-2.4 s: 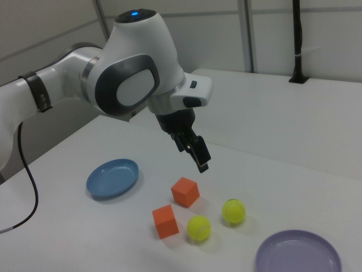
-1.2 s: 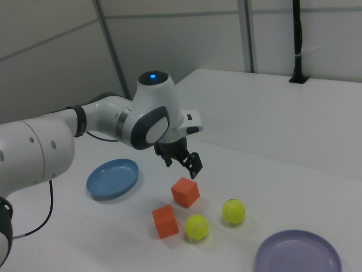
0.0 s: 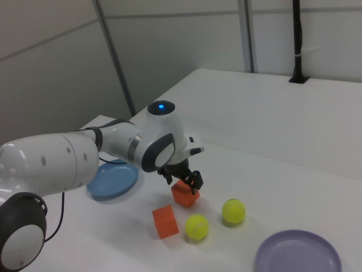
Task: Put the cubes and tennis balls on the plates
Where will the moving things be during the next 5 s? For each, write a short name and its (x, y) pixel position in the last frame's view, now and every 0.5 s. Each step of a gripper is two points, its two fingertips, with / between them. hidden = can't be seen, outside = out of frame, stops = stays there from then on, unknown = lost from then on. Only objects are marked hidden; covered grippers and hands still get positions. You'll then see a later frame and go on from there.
orange cube: (186, 192) (174, 180) (151, 171) (115, 166) (112, 171) (110, 177) (110, 177) (110, 177) hidden hidden hidden
orange cube: (165, 222) (165, 222) (165, 222) (165, 222) (165, 222) (165, 222) (165, 222) (165, 222) (164, 222) (163, 222) (159, 213)
gripper: (194, 192)/(171, 183) (190, 196)/(175, 189) (154, 168)/(139, 164) (122, 168)/(108, 167) (114, 175)/(100, 175) (121, 158)/(100, 159) (144, 162)/(117, 166) (170, 197)/(141, 202) (177, 208)/(148, 213) (180, 219)/(152, 224) (172, 220)/(153, 223)

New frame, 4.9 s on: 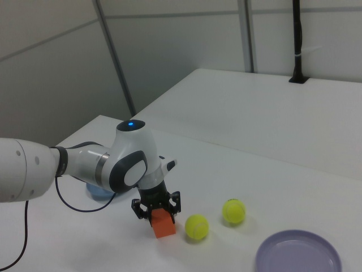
orange cube: (162, 222) (148, 183) (126, 170) (105, 166) (103, 165) stops
gripper: (172, 221)/(153, 224) (162, 186)/(144, 187) (122, 158)/(107, 155) (110, 171)/(97, 168) (107, 163)/(94, 160) (104, 162)/(88, 157) (108, 158)/(89, 152) (152, 160)/(132, 152) (190, 198)/(169, 186) (201, 218)/(179, 206) (209, 234)/(187, 221)

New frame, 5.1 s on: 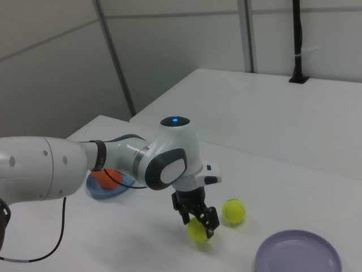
yellow tennis ball: (199, 229) (228, 235) (257, 241) (273, 255) (280, 266) (277, 268) stops
yellow tennis ball with black lettering: (234, 211) (234, 211) (234, 211) hidden hidden hidden (234, 211) (235, 212) (236, 213) (255, 224) (280, 238)
gripper: (210, 235)/(188, 223) (205, 234)/(189, 223) (258, 240)/(238, 225) outside/(267, 259) (295, 271)/(266, 248) (258, 206)/(230, 191) (235, 197)/(211, 183) (241, 204)/(216, 191) (247, 221)/(225, 209) (255, 217)/(237, 206) (304, 248)/(284, 233)

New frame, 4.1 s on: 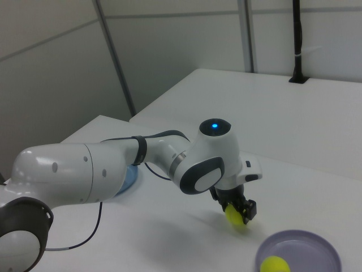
yellow tennis ball with black lettering: (236, 213) (261, 227) (285, 242) (296, 248) stops
gripper: (246, 221)/(226, 210) (265, 217)/(247, 206) (306, 254)/(286, 238) (300, 248)/(272, 226) (227, 182)/(201, 164) (180, 162)/(157, 148) (175, 166)/(153, 152) stops

